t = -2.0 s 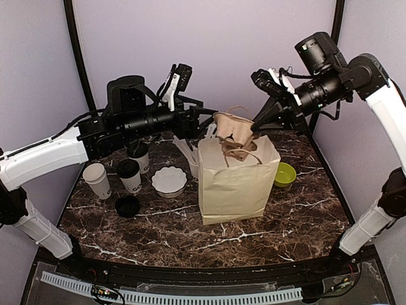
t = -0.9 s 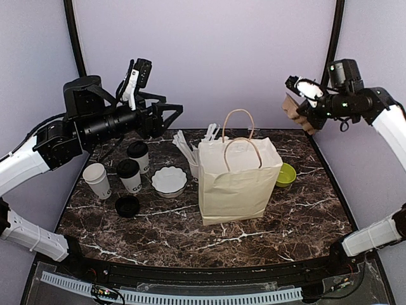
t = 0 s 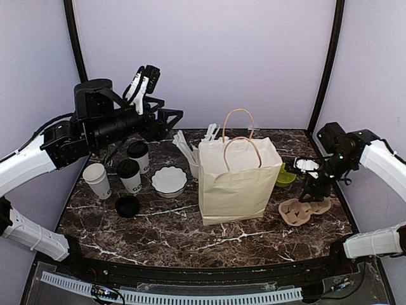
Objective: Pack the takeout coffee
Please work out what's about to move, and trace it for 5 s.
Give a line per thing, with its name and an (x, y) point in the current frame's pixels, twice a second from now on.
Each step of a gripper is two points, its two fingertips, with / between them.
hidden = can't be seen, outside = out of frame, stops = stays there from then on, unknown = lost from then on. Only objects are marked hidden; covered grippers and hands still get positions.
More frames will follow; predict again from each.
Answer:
brown pulp cup carrier: (304, 210) (304, 209) (304, 209) (309, 201) (317, 188) stops
robot's left gripper: (164, 103)/(182, 114) (163, 105)/(181, 117) (166, 109)/(184, 121) (168, 111)/(186, 123) (170, 114)/(187, 126) (169, 116)/(186, 128) (169, 117)/(186, 128) (168, 117)/(186, 129) (169, 118)/(187, 130) (171, 119)/(188, 131) (172, 120)/(189, 132)
robot's right gripper: (301, 200)/(304, 186) (319, 187)/(322, 182) (322, 200)/(327, 191) (315, 185)/(323, 178) (309, 163)/(318, 158) (314, 184)/(325, 180) (313, 189)/(324, 186) (314, 188)/(321, 186) (313, 186)/(320, 182) stops

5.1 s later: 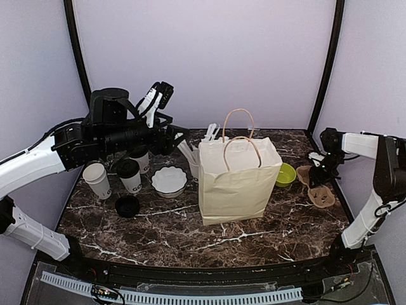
brown pulp cup carrier: (316, 186) (317, 183) (321, 162) (305, 124) (285, 98) (258, 111) (240, 126) (237, 121) stops
robot's left gripper: (172, 120)/(189, 132) (170, 119)/(187, 130) (170, 119)/(187, 131) (186, 119)/(201, 134) (206, 109)/(219, 119) (221, 121)/(229, 129) (192, 115)/(204, 124) (173, 117)/(185, 126) (173, 121)/(185, 130) (194, 135)/(198, 146) (219, 148)/(225, 161)
robot's right gripper: (311, 186)/(320, 183) (313, 187)/(319, 185) (318, 165)/(324, 163) (304, 124)/(309, 122) (287, 100)/(289, 95) (264, 117)/(263, 109) (241, 135)/(240, 127) (242, 127)/(241, 119) (238, 132)/(238, 125) (241, 129)/(241, 122) (241, 129)/(241, 122)

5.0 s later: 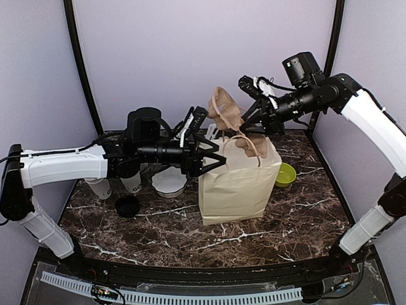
brown pulp cup carrier: (237, 123) (241, 126) (243, 140) (244, 158) (242, 165) (240, 178) (241, 183) hidden hidden hidden hidden
cream paper bag with handles: (237, 180) (238, 181) (239, 182) (240, 184) (241, 182) (243, 183) (243, 183) (243, 184) (245, 186) (246, 188) (246, 192)
robot's left gripper: (218, 148)/(224, 161) (237, 155)/(240, 171) (241, 167)/(244, 186) (226, 150)/(228, 175) (187, 117)/(192, 146) (186, 126)/(193, 153) (185, 128)/(194, 155) (186, 132)/(194, 159) (186, 137)/(195, 164) stops
robot's right gripper: (241, 129)/(241, 122) (242, 129)/(243, 122) (248, 155)/(247, 147) (247, 165)/(246, 157) (246, 173)/(245, 165) (246, 183)/(245, 176) (244, 194)/(243, 187) (242, 205)/(241, 197) (241, 209)/(240, 201) (242, 218)/(241, 208) (243, 221)/(241, 201)

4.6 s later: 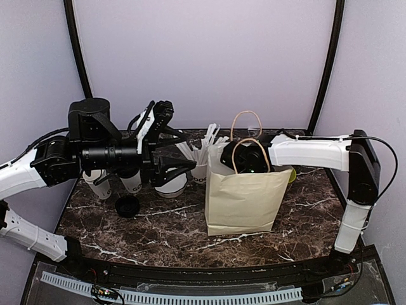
brown pulp cup carrier: hidden hidden hidden hidden hidden hidden (225, 205) hidden hidden (211, 197) (206, 202)
cream paper bag with handles: (246, 188) (246, 192) (247, 206) (246, 219) (247, 222) (244, 214) (233, 197) (231, 214) (225, 195) (218, 183) (211, 188)
robot's left gripper: (187, 138)/(195, 165) (186, 137)/(195, 164) (175, 129)/(185, 152) (198, 138)/(206, 158) (225, 150)/(232, 163) (235, 153)/(235, 154) (233, 157)/(233, 158) (234, 202)/(234, 202) (220, 160)/(220, 161) (199, 135)/(201, 138) (205, 136)/(205, 137)
robot's right gripper: (242, 219)/(241, 207) (242, 220)/(241, 200) (244, 210)/(242, 188) (247, 199)/(243, 175) (254, 197)/(249, 172) (263, 165)/(260, 138) (278, 132)/(285, 109) (276, 138)/(286, 120) (275, 138)/(285, 120) (269, 142)/(279, 126) (271, 143)/(278, 125)

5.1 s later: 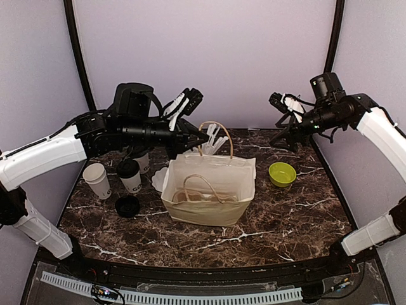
cream paper bag with handles: (209, 189) (212, 189) (219, 186) (222, 184) stops
robot's left gripper: (207, 138)/(207, 138) (211, 138)/(211, 138) (220, 132)/(220, 132) (200, 117)/(212, 123) (128, 118)/(149, 125) (114, 155)/(136, 159) (118, 164)/(137, 167) (117, 164)/(137, 167) (116, 163)/(137, 167) (117, 164)/(136, 166) (118, 166)/(136, 169)
robot's right gripper: (271, 143)/(278, 126) (270, 144)/(277, 127) (268, 146)/(275, 129) (267, 145)/(275, 128) (270, 150)/(282, 134) (270, 154)/(282, 138) (270, 154)/(281, 137) (270, 155)/(281, 138) stops

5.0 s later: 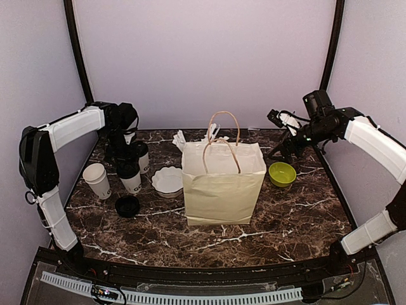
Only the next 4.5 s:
cream paper bag with handles: (222, 183) (222, 183) (222, 183) (223, 185) (225, 192) (227, 202) (228, 213) (229, 221) (229, 223) (229, 225)
white coffee cup with black lid: (130, 177) (128, 172) (147, 140) (177, 141) (205, 164) (215, 194) (214, 205) hidden hidden hidden
robot's left gripper: (118, 166)/(136, 169) (115, 161)/(133, 163) (125, 129)/(142, 133) (151, 121)/(164, 137) (186, 141)/(196, 167) (202, 173)/(208, 205) (211, 197)/(213, 228) (215, 205)/(213, 235) (209, 205)/(208, 233) (206, 207)/(206, 234)
robot's right gripper: (269, 157)/(279, 141) (270, 146)/(278, 130) (236, 131)/(240, 116) (228, 123)/(228, 123) (230, 145)/(230, 144) (234, 159)/(233, 159) (235, 170)/(234, 169) (234, 177)/(233, 176) (242, 191)/(229, 175) (252, 135)/(250, 123)

